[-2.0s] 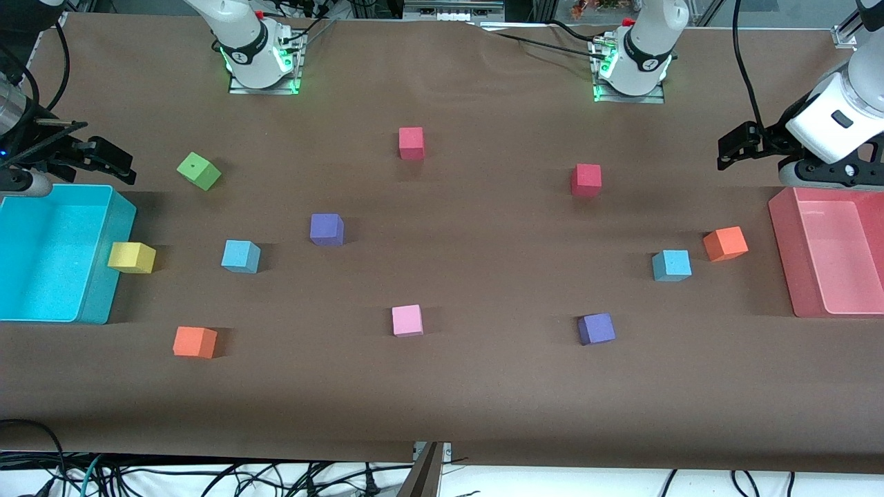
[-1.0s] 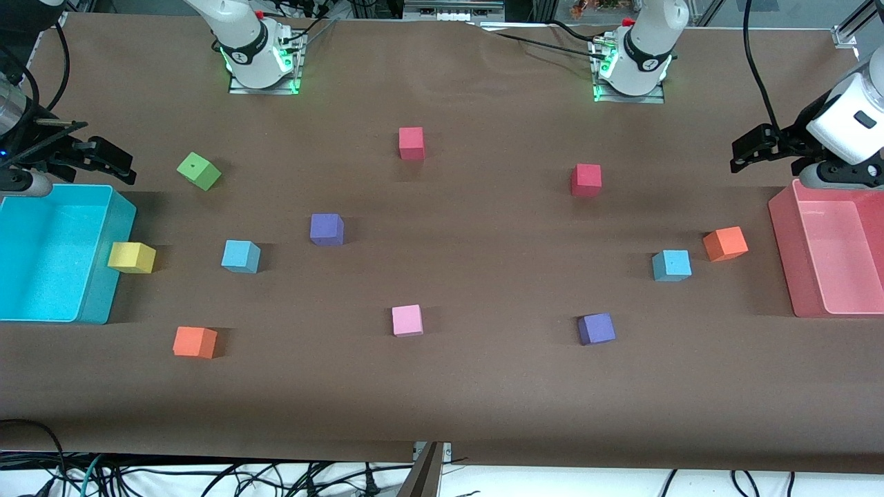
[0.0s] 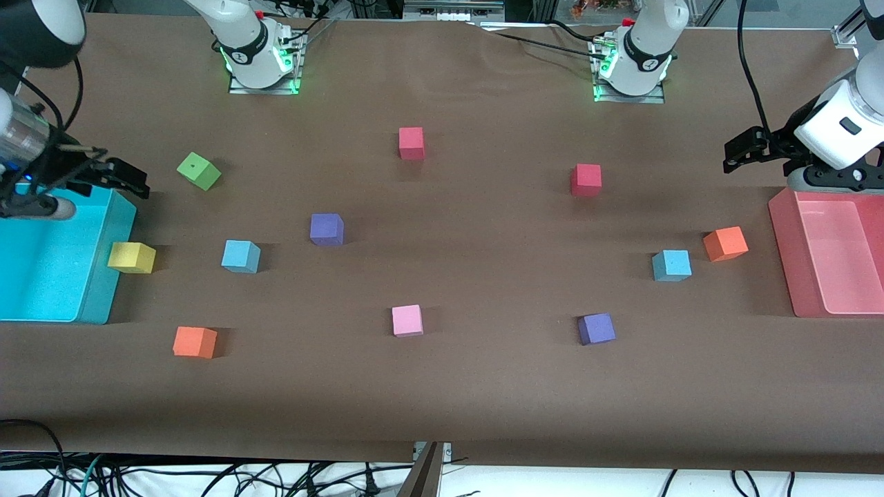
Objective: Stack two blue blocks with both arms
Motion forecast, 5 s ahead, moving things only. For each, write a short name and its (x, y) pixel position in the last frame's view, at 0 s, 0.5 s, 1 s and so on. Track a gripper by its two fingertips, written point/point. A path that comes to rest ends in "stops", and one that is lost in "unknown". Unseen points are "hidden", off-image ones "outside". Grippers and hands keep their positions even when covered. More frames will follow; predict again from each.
light blue block: (240, 255) (240, 255) (240, 255) (240, 255) (240, 255) (241, 256) (243, 257) (248, 257) (293, 248) (349, 239) hidden
robot's right gripper: (93, 192)/(146, 194) (158, 231)/(204, 231) (188, 251)/(229, 251) (207, 258)/(245, 258) (217, 259)/(254, 259) (221, 259)/(256, 259) (230, 259)/(251, 259) (228, 262)/(248, 262) (276, 248)/(298, 250) (382, 229)/(403, 232) (427, 223)/(447, 224)

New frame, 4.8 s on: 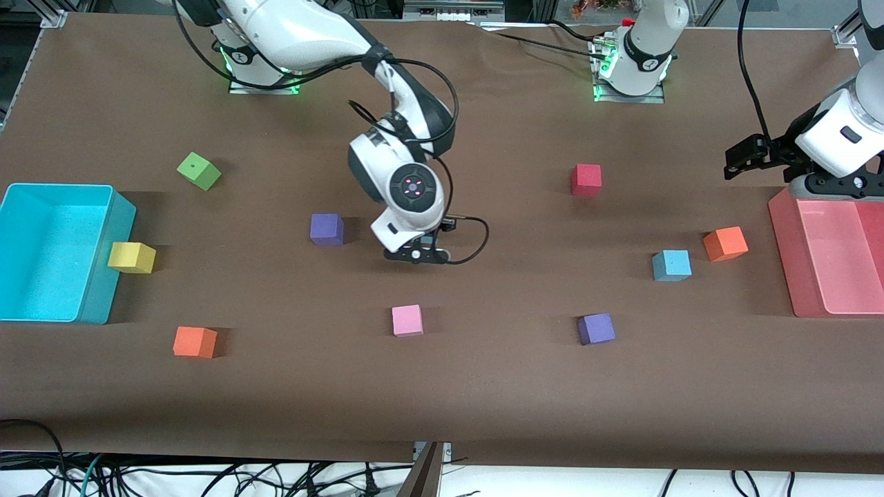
robot's left gripper: (728, 173)/(782, 175) (730, 175)/(784, 177) (730, 177)/(783, 178) (731, 177)/(784, 178) (729, 178)/(782, 180) (724, 190)/(776, 192) (699, 226)/(746, 226) (677, 226)/(720, 226) (659, 249)/(698, 249) (664, 261)/(702, 263) (654, 263)/(689, 265)
robot's right gripper: (413, 227)/(433, 229) (435, 219)/(454, 219) (440, 219)/(459, 220) (434, 219)/(467, 220) (434, 222)/(470, 222) (434, 230)/(471, 220) (426, 241)/(458, 217) (401, 235)/(422, 201) (409, 235)/(422, 199) (413, 229)/(419, 193) (422, 235)/(426, 199)

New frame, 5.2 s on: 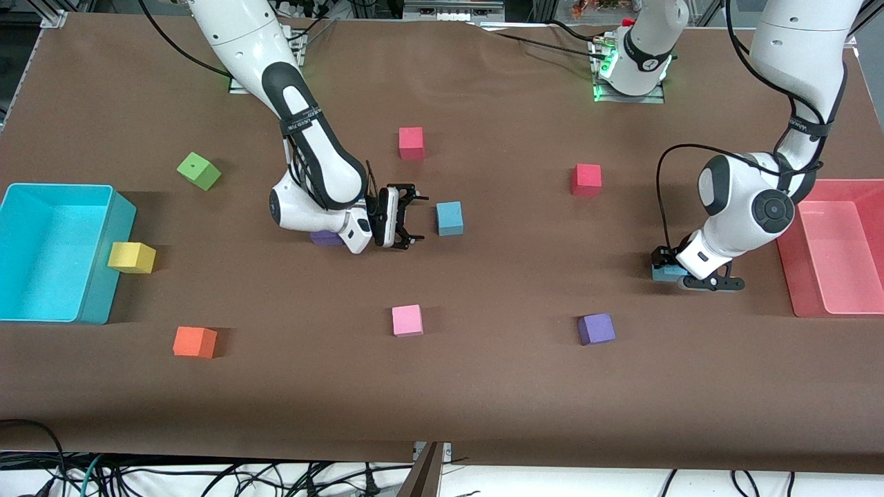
light blue block: (671, 265) (653, 261) (558, 212) (459, 197) hidden hidden hidden hidden hidden hidden (452, 208)
robot's left gripper: (656, 265)/(683, 266) (651, 259)/(674, 262) (553, 209)/(576, 208) (451, 188)/(472, 185) (444, 209)/(464, 203) (439, 207)/(459, 202) (438, 208)/(458, 203) (439, 209)/(459, 205) (429, 215)/(465, 207) (455, 218)/(495, 208) (599, 208)/(644, 201)

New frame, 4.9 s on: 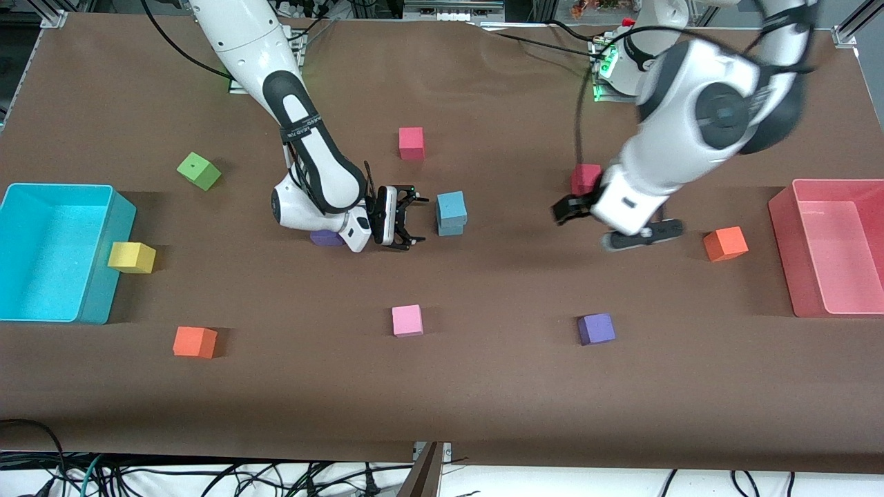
robot's left gripper: (560, 219)/(603, 211) (678, 168)/(729, 167) (696, 165)/(749, 164) (712, 168)/(767, 166) (709, 177)/(764, 174) (715, 178)/(771, 175) (713, 179)/(768, 177) (714, 179)/(769, 177) (715, 183)/(770, 180) (715, 190)/(770, 187) (711, 190)/(766, 188)
robot's right gripper: (423, 237)/(426, 202) (424, 236)/(427, 201) (401, 226)/(401, 189) (319, 215)/(313, 175) (242, 214)/(242, 173) (207, 218)/(224, 181) (177, 220)/(215, 192) (131, 211)/(179, 188) (88, 190)/(143, 185) (51, 171)/(105, 180) (35, 177)/(91, 183)

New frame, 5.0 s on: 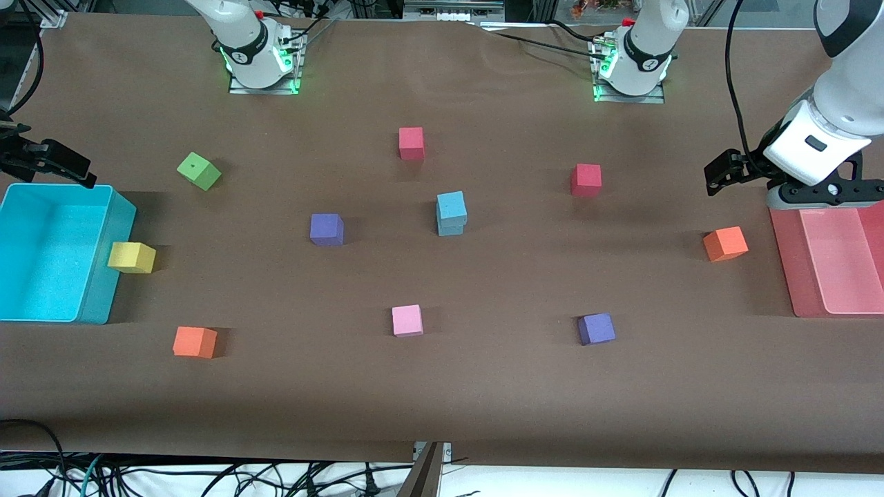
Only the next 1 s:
robot's right gripper: (36, 178)/(92, 183) (55, 184)/(110, 188) (55, 184)/(110, 188)

